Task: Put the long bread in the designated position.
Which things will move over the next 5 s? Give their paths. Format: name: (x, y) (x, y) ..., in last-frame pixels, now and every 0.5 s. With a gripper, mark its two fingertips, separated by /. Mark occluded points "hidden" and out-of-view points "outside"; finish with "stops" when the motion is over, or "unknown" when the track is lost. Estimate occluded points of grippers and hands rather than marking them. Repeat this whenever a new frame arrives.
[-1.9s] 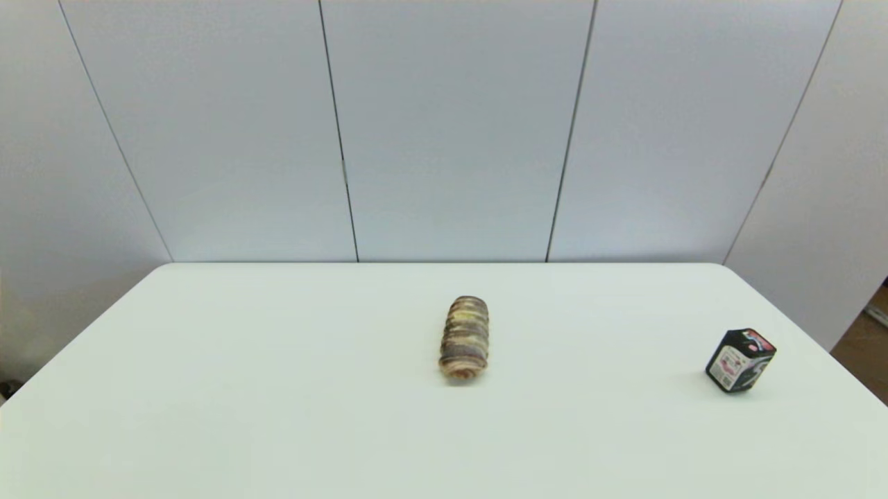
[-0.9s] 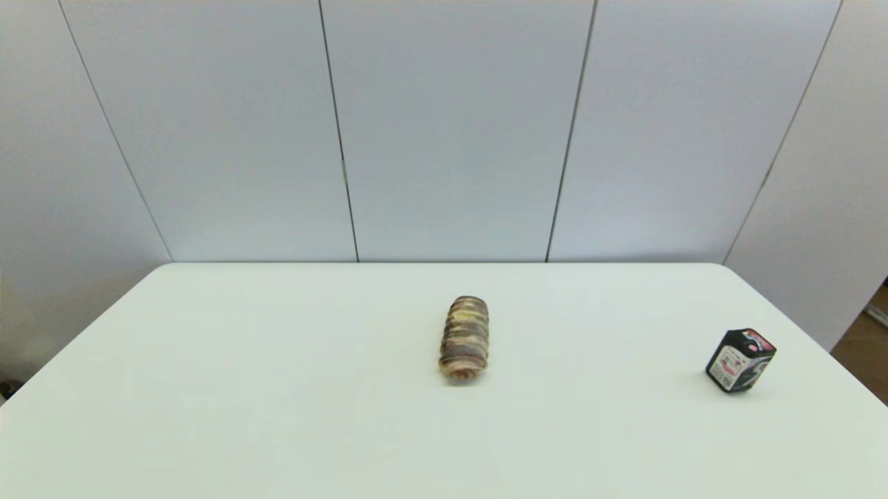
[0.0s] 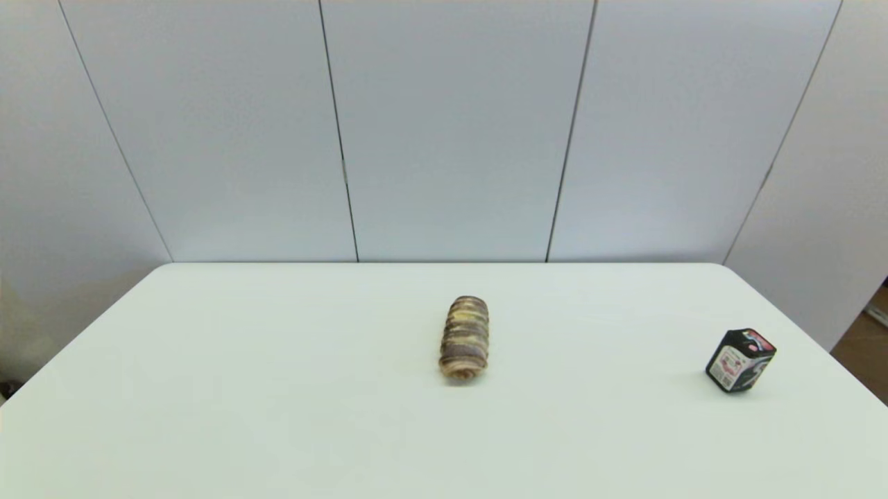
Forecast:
robot's right gripper: outside outside outside outside outside outside (715, 122)/(794, 124) (581, 141)/(644, 147) (534, 197)/(598, 203) (489, 231)/(552, 230) (451, 266)/(513, 258)

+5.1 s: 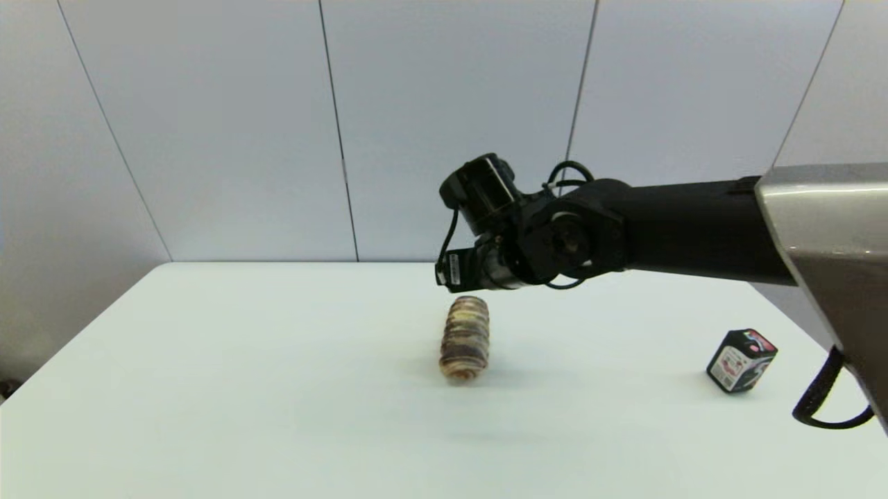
long striped bread: (465, 338) (465, 338) (465, 338) (465, 338) (467, 338) (472, 337) (506, 316) (578, 291) (645, 269) (671, 302) (683, 326)
robot's right gripper: (445, 277)/(506, 268) (441, 311)/(502, 304) (448, 316)/(508, 311) (446, 324)/(505, 318) (449, 328)/(503, 323) (473, 330)/(482, 329) (498, 305)/(501, 305) (587, 269)/(591, 269) (640, 265)/(644, 264) (661, 297)/(665, 297) (672, 318)/(675, 318)

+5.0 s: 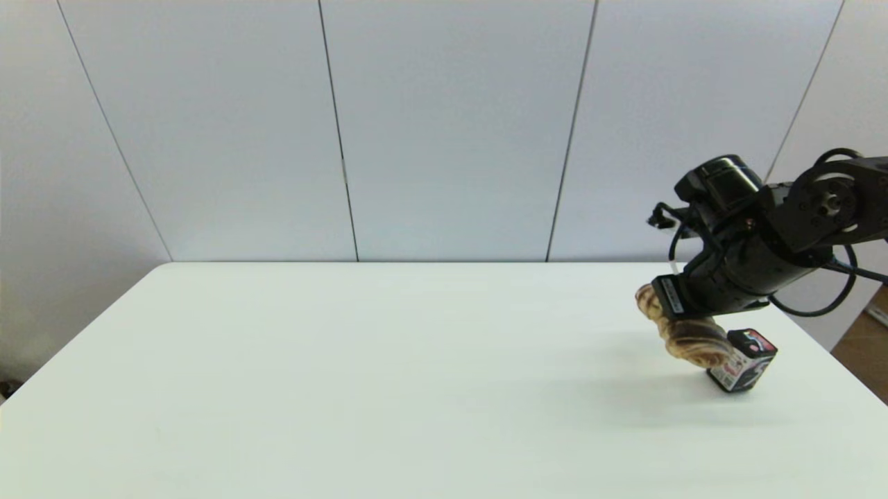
long striped bread: (683, 326) (690, 345) (696, 357) (654, 365) (646, 366) stops
robot's right gripper: (672, 318)/(675, 318) (676, 338)/(680, 337) (682, 349)/(685, 349) (664, 351)/(704, 344) (660, 329)/(720, 318) (686, 284)/(761, 274) (764, 265)/(855, 249) (852, 303)/outside outside outside outside

